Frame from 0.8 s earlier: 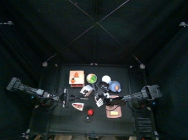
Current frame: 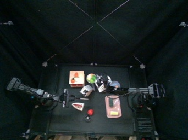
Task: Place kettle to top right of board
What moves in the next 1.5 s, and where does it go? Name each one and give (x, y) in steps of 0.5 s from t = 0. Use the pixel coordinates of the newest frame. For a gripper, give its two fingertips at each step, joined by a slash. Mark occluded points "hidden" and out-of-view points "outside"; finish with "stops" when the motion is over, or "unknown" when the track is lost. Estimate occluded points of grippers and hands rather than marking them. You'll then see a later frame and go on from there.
white and black kettle: (103, 83) (108, 74) (107, 75) (106, 76)
right gripper: (97, 80)/(99, 78) (103, 71)/(105, 69) (102, 72)/(104, 70) (102, 73)/(104, 71)

